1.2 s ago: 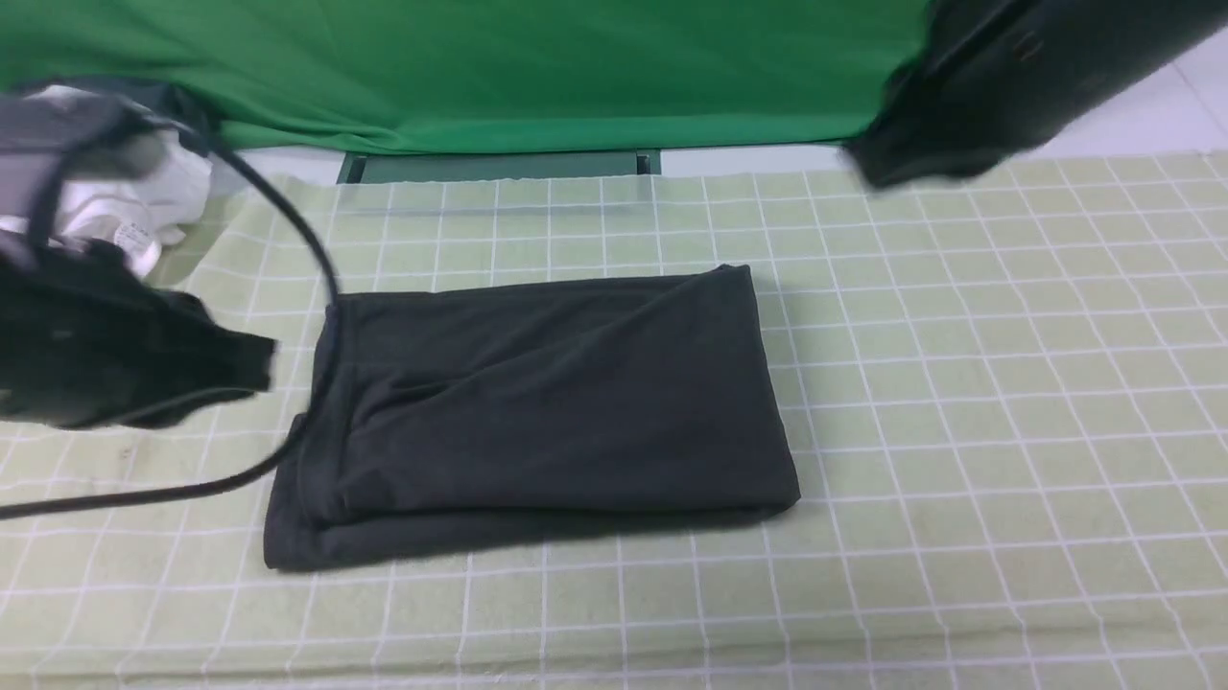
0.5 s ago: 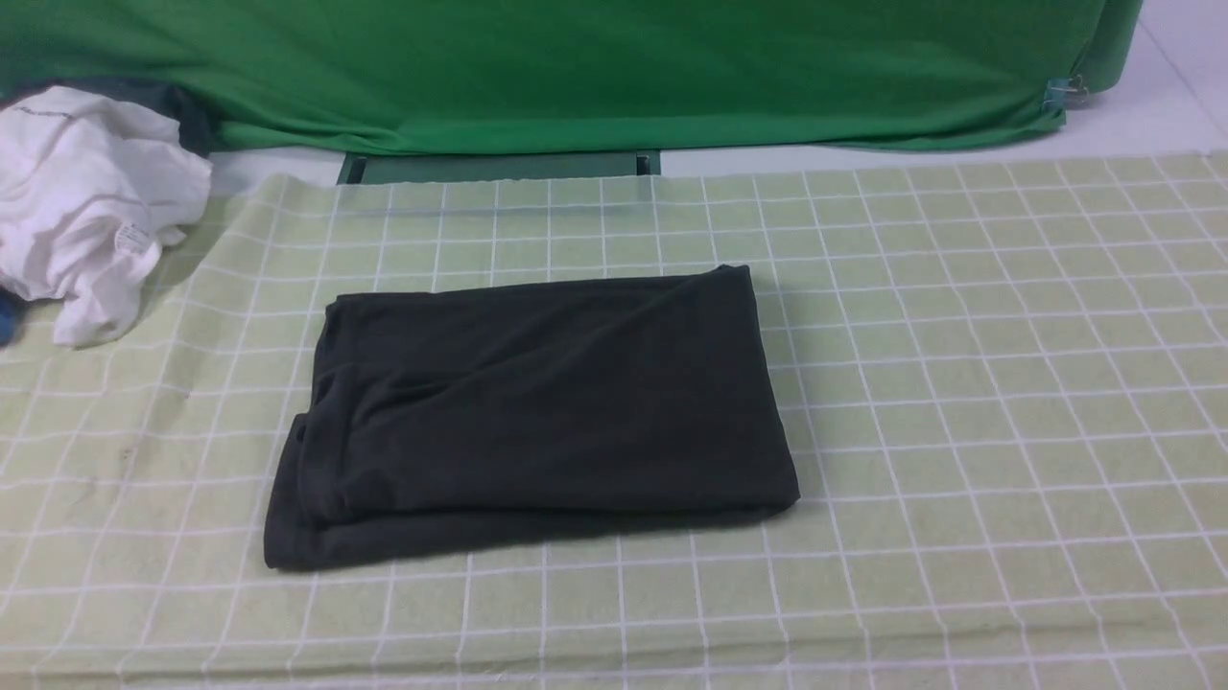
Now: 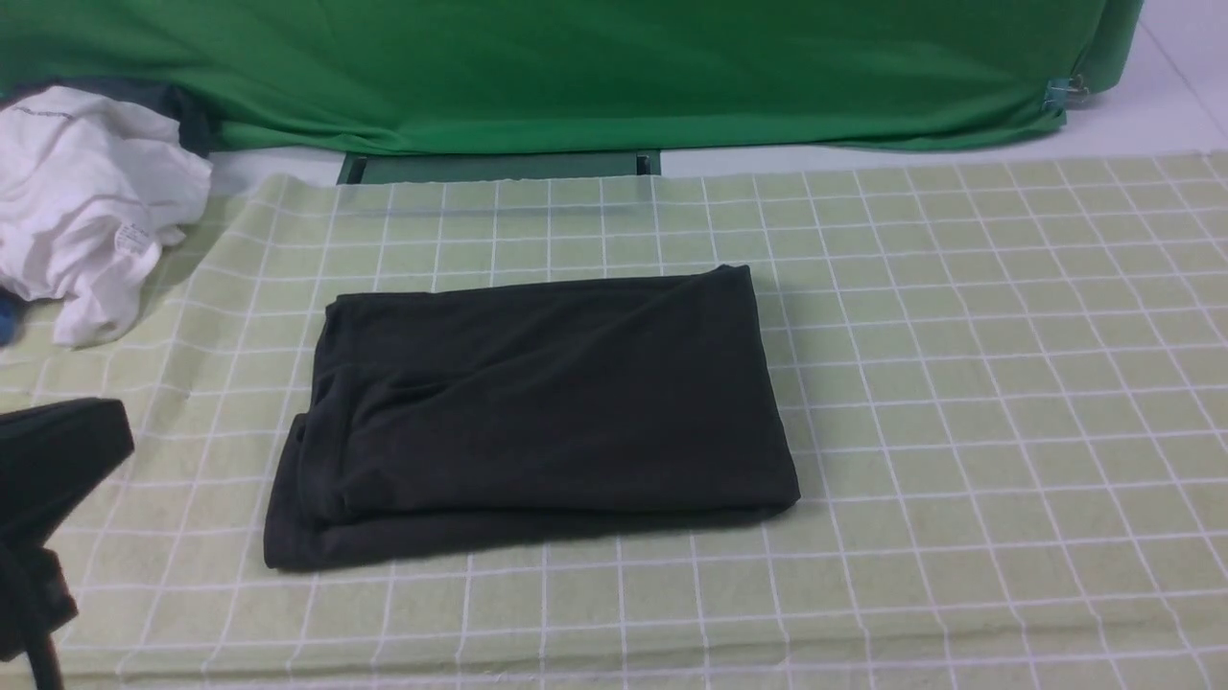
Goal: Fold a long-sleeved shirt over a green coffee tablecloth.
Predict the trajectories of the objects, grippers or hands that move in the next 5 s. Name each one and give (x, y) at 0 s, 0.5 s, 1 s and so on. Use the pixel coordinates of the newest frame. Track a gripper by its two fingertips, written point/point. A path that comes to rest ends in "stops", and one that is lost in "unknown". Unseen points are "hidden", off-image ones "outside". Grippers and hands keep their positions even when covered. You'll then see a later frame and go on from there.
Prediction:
robot's left gripper: (103, 430)/(106, 431) (85, 386)/(88, 387) (13, 338)/(16, 339) (19, 497)/(22, 497) (48, 578)/(50, 579) stops

